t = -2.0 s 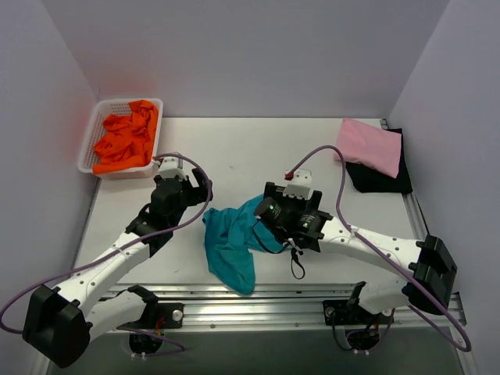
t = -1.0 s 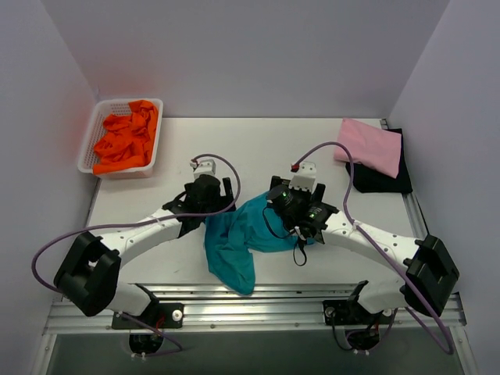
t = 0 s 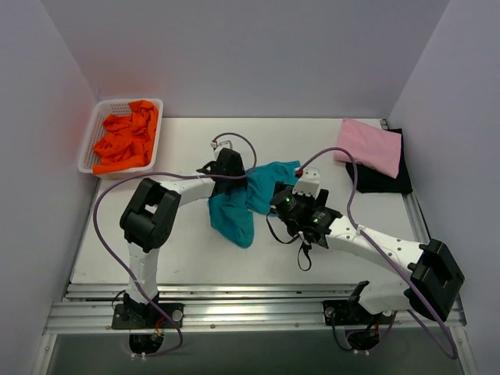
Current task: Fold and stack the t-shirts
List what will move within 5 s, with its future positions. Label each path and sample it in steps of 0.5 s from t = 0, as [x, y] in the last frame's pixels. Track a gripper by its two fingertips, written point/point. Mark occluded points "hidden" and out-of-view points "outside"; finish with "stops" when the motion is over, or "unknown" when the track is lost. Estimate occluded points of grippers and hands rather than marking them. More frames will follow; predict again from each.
teal t-shirt: [254, 196] [254, 196] [254, 196] [254, 196] [254, 196] [254, 196] [254, 196] [261, 195] [283, 193] [285, 174] [284, 166]
robot's left gripper: [230, 185]/[245, 181] [211, 145]/[238, 141] [212, 183]/[236, 182] [199, 183]/[224, 178] [196, 186]/[221, 182] [195, 187]/[220, 182] [195, 187]/[220, 182] [195, 189]/[220, 184] [217, 197]/[242, 195] [228, 195]/[252, 194] [188, 169]/[214, 162]
robot's right gripper: [279, 200]/[307, 206] [293, 191]/[320, 201] [284, 177]/[310, 186] [285, 169]/[306, 177] [286, 170]/[300, 174] [293, 174]/[303, 177] [298, 176]/[298, 176] [306, 162]/[306, 162] [330, 138]/[330, 138] [304, 87]/[304, 87] [328, 101]/[328, 101]

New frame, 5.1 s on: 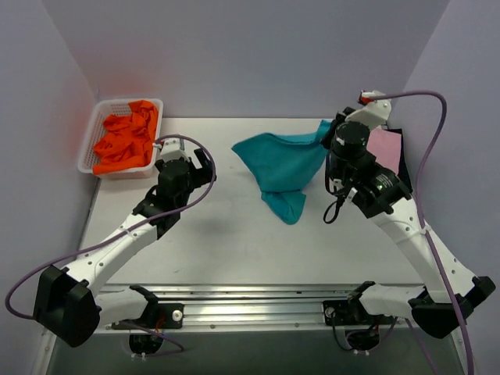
teal t-shirt: [284, 165] [294, 188] [297, 189] [297, 189] [297, 189] [298, 189] [299, 190] [297, 191] [292, 185] stops
robot's left gripper: [186, 169]/[211, 162] [210, 186]/[232, 182] [214, 187]/[236, 182] [181, 187]/[202, 177] [182, 188]/[203, 179] [183, 190]/[203, 180] [183, 191]/[203, 181] [202, 171]/[222, 164] [254, 192]/[274, 192] [253, 187]/[276, 188] [258, 188]/[276, 188]
robot's right gripper: [331, 118]/[331, 118] [329, 182]/[329, 182] [303, 170]/[330, 183] [233, 191]/[256, 193] [239, 180]/[261, 183] [252, 184]/[257, 185] [261, 184]/[261, 184] [314, 126]/[314, 126] [344, 154]/[344, 154] stops

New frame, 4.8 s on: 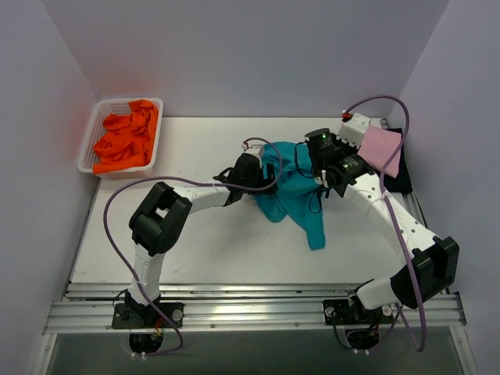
teal t-shirt: [292, 185] [292, 185] [292, 185] [291, 185] [284, 183] [277, 171] [252, 185] [259, 205] [269, 204] [266, 197] [266, 197]
robot's left gripper: [258, 186]/[277, 187] [261, 186]/[278, 186] [267, 181]/[279, 181] [272, 181]/[272, 181] [248, 147]/[248, 147] [195, 142]/[195, 142] [117, 114]/[117, 115] [213, 126]/[213, 126] [209, 139]/[227, 136] [190, 96]/[213, 96] [221, 160]/[242, 165]
robot's right gripper: [344, 155]/[344, 155] [344, 156]/[344, 156] [343, 156]/[343, 156] [343, 155]/[343, 155] [342, 156]/[342, 156] [368, 130]/[368, 130] [391, 100]/[391, 100] [318, 118]/[318, 118] [308, 127]/[329, 136] [306, 124]/[329, 134] [302, 153]/[314, 158]

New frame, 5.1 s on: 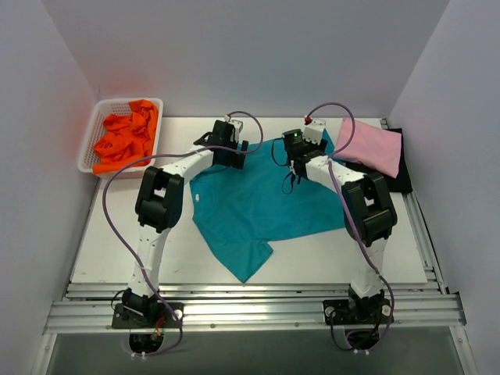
teal t-shirt: [266, 197] [266, 197] [266, 197] [266, 197] [266, 197] [266, 197] [261, 190] [260, 188] stops
robot's left gripper: [220, 159]/[241, 164] [217, 150]/[238, 155] [222, 151]/[242, 158] [220, 152]/[239, 159] [222, 154]/[231, 156] [226, 156]/[226, 156] [198, 120]/[207, 121] [167, 136]/[188, 131] [188, 135]/[213, 133] [202, 201]/[226, 200] [196, 204]/[220, 201]
robot's right gripper: [302, 153]/[314, 158] [300, 156]/[311, 161] [300, 157]/[311, 162] [301, 158]/[311, 162] [301, 163]/[309, 166] [303, 163]/[310, 166] [302, 166]/[309, 169] [301, 166]/[309, 169] [298, 166]/[307, 169] [301, 161]/[325, 175] [308, 164]/[332, 178]

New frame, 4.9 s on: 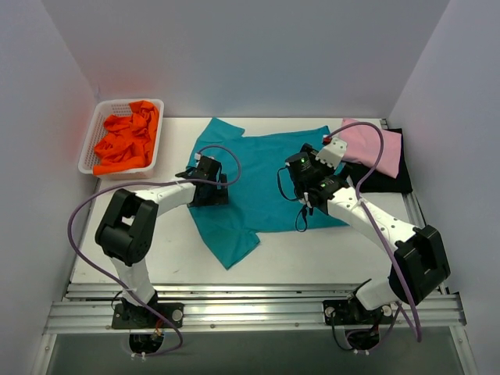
teal t-shirt: [260, 186] [242, 187] stops
robot's left gripper: [199, 205]/[223, 203] [176, 201]/[200, 195] [169, 171]/[194, 163] [176, 247]/[200, 239] [174, 274]/[198, 261] [182, 268]/[203, 255] [195, 259]/[195, 259] [192, 256]/[192, 256] [188, 252]/[188, 252] stops
robot's right gripper: [307, 163]/[331, 178] [313, 161]/[337, 177] [319, 156]/[344, 174] [306, 215]/[331, 227] [305, 212]/[331, 225] [304, 208]/[330, 222] [307, 207]/[332, 221] [311, 227]/[332, 242] [320, 228]/[334, 242] [322, 234]/[329, 240] [325, 236]/[325, 236]

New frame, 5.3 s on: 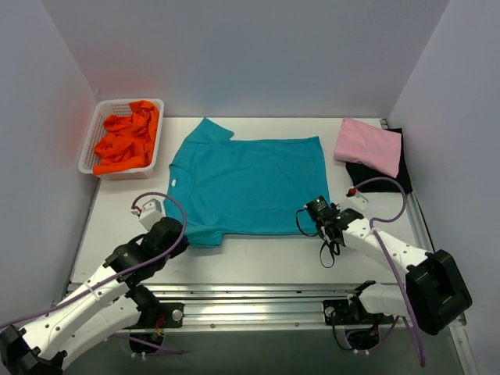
teal t-shirt: [242, 187] [242, 182] [243, 174] [243, 172] [243, 172] [243, 172] [243, 172] [243, 174] [245, 185] [249, 205] [252, 218]
robot's left gripper: [185, 238]/[185, 238] [186, 217]/[186, 217] [187, 153]/[206, 141] [177, 139]/[198, 127] [184, 130]/[203, 121] [187, 135]/[204, 126] [175, 125]/[195, 117] [191, 180]/[211, 173] [191, 193]/[208, 184] [195, 222]/[216, 213] [183, 201]/[208, 190]
robot's right gripper: [327, 229]/[327, 229] [321, 204]/[321, 204] [309, 143]/[325, 159] [316, 137]/[335, 153] [313, 147]/[332, 161] [306, 149]/[325, 162] [307, 138]/[307, 138] [307, 163]/[307, 163] [311, 177]/[311, 177] [319, 204]/[319, 204] [311, 188]/[330, 205]

